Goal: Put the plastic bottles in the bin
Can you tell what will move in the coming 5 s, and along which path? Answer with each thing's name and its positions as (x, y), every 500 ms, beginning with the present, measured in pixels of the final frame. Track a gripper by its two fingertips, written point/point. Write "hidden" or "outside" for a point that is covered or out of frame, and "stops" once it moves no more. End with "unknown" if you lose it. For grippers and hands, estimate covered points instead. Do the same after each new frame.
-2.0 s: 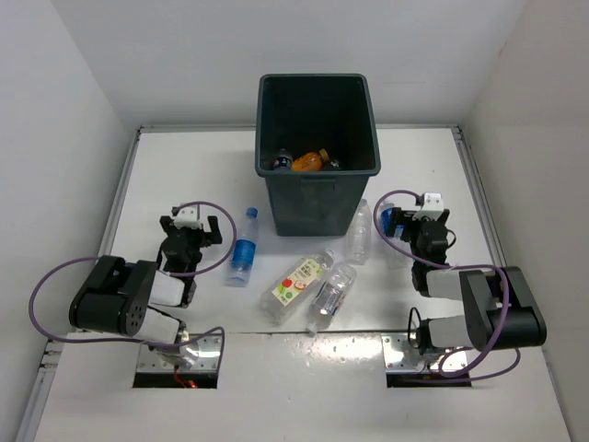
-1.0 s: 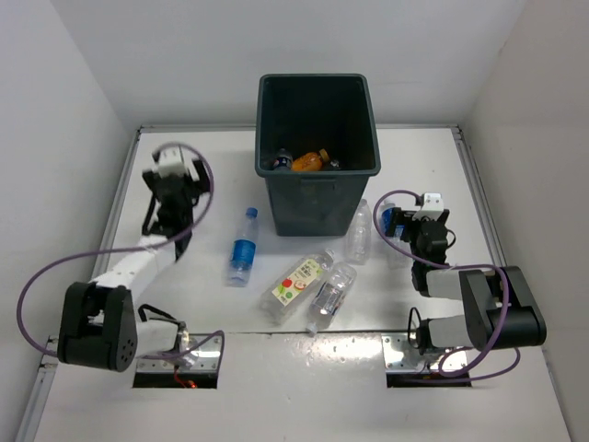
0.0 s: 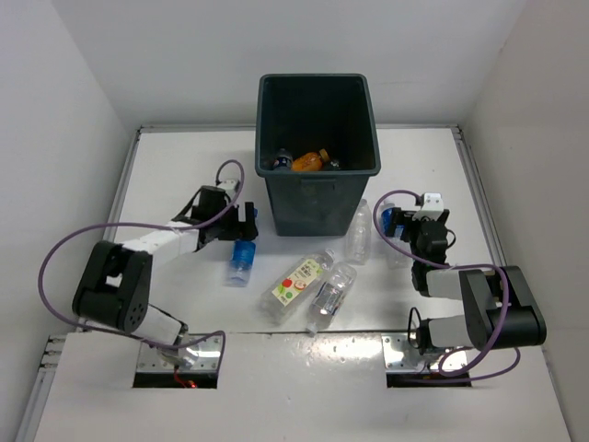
blue-label bottle with blue cap: (244, 249) (240, 245) (189, 133) (219, 64) (285, 73) (322, 128) (337, 161) (338, 166) stops
robot's left gripper: (230, 231)/(257, 233) (236, 233)/(254, 232) (170, 118)/(190, 109) (204, 24)/(229, 20) (306, 70)/(332, 77) (306, 85)/(338, 94) (272, 77)/(309, 95) (303, 233)/(324, 268) (277, 265)/(300, 290) (286, 261)/(308, 285) (297, 254)/(319, 279)

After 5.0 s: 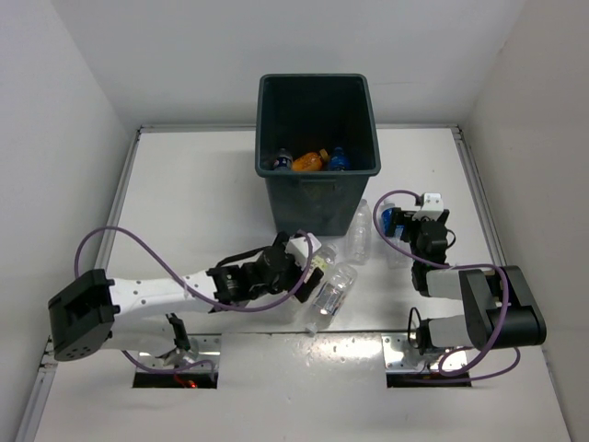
juice bottle with fruit label: (303, 279) (305, 276) (303, 260) (310, 224) (335, 169) (337, 94) (311, 71) (318, 118) (313, 133) (310, 155) (320, 152)
robot's left gripper: (297, 254)/(319, 279) (294, 267)/(315, 288) (289, 256)/(309, 276) (285, 247)/(302, 276) (318, 175)/(341, 208) (323, 71)/(358, 90) (299, 70)/(331, 72) (306, 119)/(333, 122) (306, 119)/(336, 123) (300, 108)/(331, 114) (295, 94)/(329, 116)

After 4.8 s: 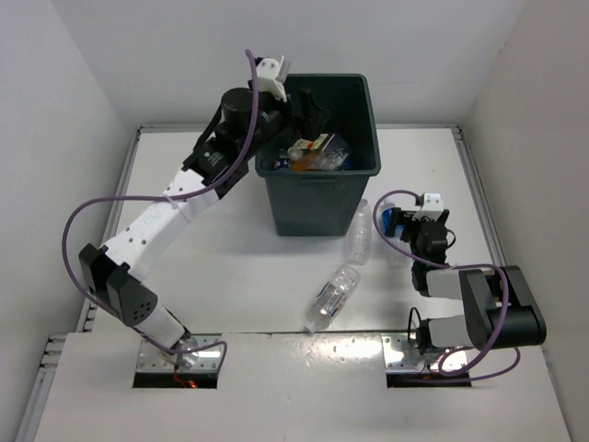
clear bottle with white printed label: (333, 297) (333, 297) (333, 297) (333, 297) (332, 296) (330, 292) (337, 273) (341, 179) (331, 99) (302, 99) (292, 133)
robot's left gripper: (293, 102)/(326, 111) (347, 155)/(370, 197) (335, 260)/(347, 295) (335, 271)/(348, 302) (337, 273)/(352, 301) (332, 279)/(344, 300) (344, 249)/(353, 276) (361, 180)/(376, 212) (325, 63)/(355, 84) (287, 61)/(320, 71) (289, 81)/(322, 91)

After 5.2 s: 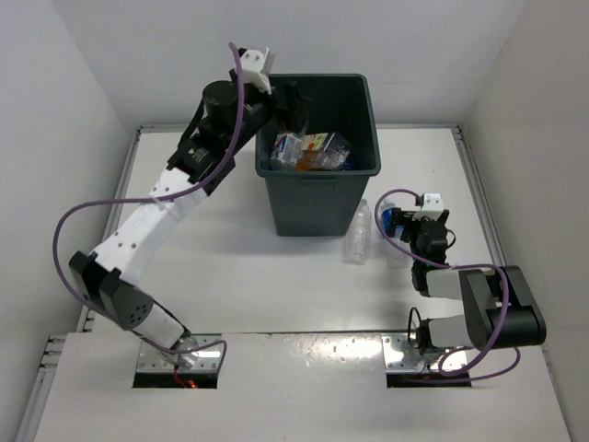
blue-label bottle with white cap: (395, 236) (395, 236) (395, 236) (395, 236) (395, 236) (395, 236) (395, 236) (413, 212) (433, 187) (428, 106) (376, 50)
robot's left gripper: (274, 91)/(309, 101) (216, 146)/(253, 155) (207, 203)/(241, 214) (219, 227)/(250, 241) stops
robot's right gripper: (392, 216)/(423, 217) (392, 216)/(423, 217) (392, 216)/(423, 217) (392, 216)/(423, 217) (391, 216)/(422, 217) (394, 178)/(425, 185) (382, 211)/(412, 218) (384, 233)/(409, 242) (412, 198)/(428, 211) (415, 93)/(421, 110) (356, 42)/(361, 54)

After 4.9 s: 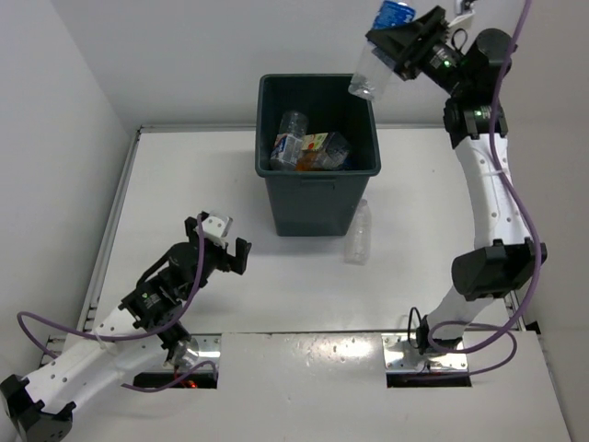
blue-label bottle with white cap: (384, 44) (337, 79) (295, 131) (294, 166) stops
clear unlabelled bottle: (359, 234) (359, 234) (359, 234) (359, 234) (359, 234) (359, 234) (361, 232) (368, 228) (410, 178) (446, 92) (364, 74)
robot's right gripper: (367, 36)/(372, 48) (320, 76)/(329, 88) (320, 70)/(341, 85) (380, 58)/(413, 71) (421, 121)/(446, 144) (393, 201)/(407, 226) (356, 225)/(374, 246) (355, 224)/(365, 236) (407, 184)/(415, 198) (430, 84)/(441, 98) (329, 66)/(345, 68)

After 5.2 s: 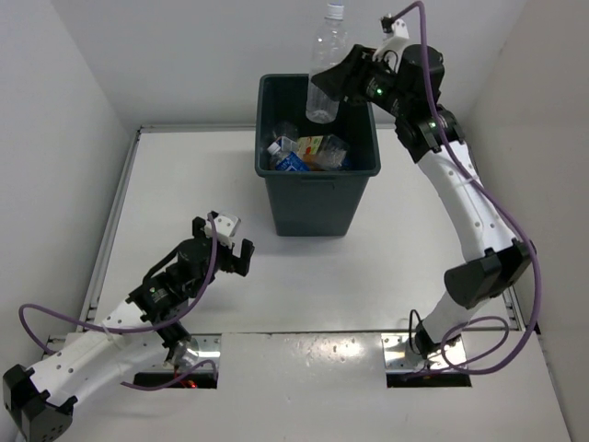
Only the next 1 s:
clear unlabelled bottle: (328, 66) (315, 110) (325, 113)
robot's right gripper: (315, 78)/(329, 79) (305, 97)/(329, 99) (413, 63)/(439, 75)

